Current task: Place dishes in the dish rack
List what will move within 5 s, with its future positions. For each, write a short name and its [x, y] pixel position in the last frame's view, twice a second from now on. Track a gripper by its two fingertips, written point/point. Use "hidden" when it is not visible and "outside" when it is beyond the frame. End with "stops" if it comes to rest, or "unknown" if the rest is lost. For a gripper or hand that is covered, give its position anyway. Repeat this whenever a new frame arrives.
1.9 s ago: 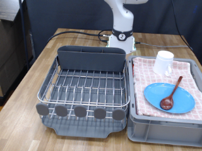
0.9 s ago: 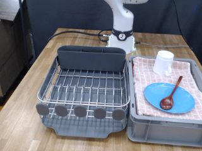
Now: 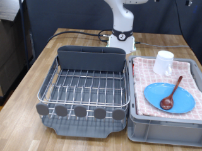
gripper: [158, 1]/[184, 5] [165, 14]/[191, 19] [168, 28]/[193, 34] [165, 40]/[189, 47] [166, 55]/[189, 62] [168, 71]/[191, 78] [168, 79]/[190, 87] [166, 85]/[188, 93] [164, 88]/[186, 96] [171, 90]/[181, 94] [175, 90]/[177, 91]

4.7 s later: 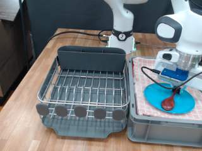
brown wooden spoon: [172, 95] [174, 92] [174, 79] [171, 67] [158, 55] [150, 47] [142, 44] [134, 39] [126, 36] [122, 35] [118, 35]
gripper: [173, 91]/[178, 93] [175, 88]/[178, 89] [175, 77]/[178, 78] [172, 66]/[174, 67] [163, 56]/[164, 57] [157, 49]/[158, 50] [146, 45]/[147, 46] [133, 37]/[133, 38] [130, 37]/[131, 38] [126, 37]/[126, 37] [121, 36]/[121, 36]

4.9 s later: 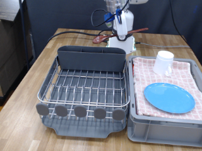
brown wooden spoon: [118, 35] [114, 36] [109, 39] [104, 43] [102, 47] [96, 55] stops
gripper: [122, 36]/[122, 37] [118, 36]/[118, 36] [112, 38]/[112, 39] [108, 43]/[108, 44] [105, 46]/[105, 47] [105, 43]/[106, 48] [112, 35]/[114, 44] [124, 23]/[130, 31] [129, 22]/[140, 30] [141, 30]/[156, 38] [153, 37]/[170, 44]

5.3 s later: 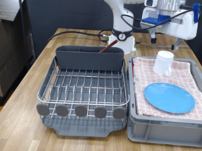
blue oval plate: [169, 98] [169, 98] [169, 98] [169, 98] [169, 98] [169, 98] [169, 98] [169, 98] [174, 100] [178, 102] [178, 102]
gripper: [154, 43]/[172, 50] [152, 54]/[170, 60] [151, 57]/[171, 62] [151, 66]/[170, 71] [149, 74]/[168, 78] [148, 79]/[168, 83] [148, 82]/[167, 86] [149, 84]/[168, 87] [153, 85]/[166, 87] [160, 87]/[161, 87] [159, 87]/[159, 87]

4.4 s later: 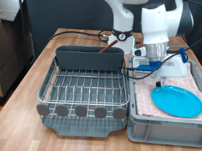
blue oval plate: [178, 102] [178, 102] [178, 102] [178, 102] [178, 102] [178, 102] [178, 102] [180, 102] [184, 103] [184, 102] [181, 100]
gripper: [160, 86]/[161, 87] [159, 88]/[159, 88] [157, 83]/[162, 84] [149, 81]/[166, 84] [147, 83]/[166, 86] [149, 86]/[169, 89] [151, 89]/[171, 92] [156, 90]/[169, 92] [161, 91]/[163, 91] [161, 91]/[162, 91] [159, 87]/[160, 87]

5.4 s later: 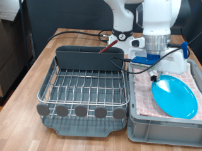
blue oval plate: [175, 97] [169, 86] [163, 74] [156, 66] [138, 56] [109, 45] [93, 40] [82, 44] [72, 48] [66, 46] [60, 42]
gripper: [155, 81]/[156, 81] [151, 68]/[152, 68] [150, 52]/[150, 52] [147, 44]/[147, 45] [128, 36]/[128, 36] [97, 21]/[97, 22] [87, 16]/[87, 17] [69, 22]/[69, 22] [61, 26]/[61, 26] [60, 25]/[60, 25] [54, 16]/[55, 16]

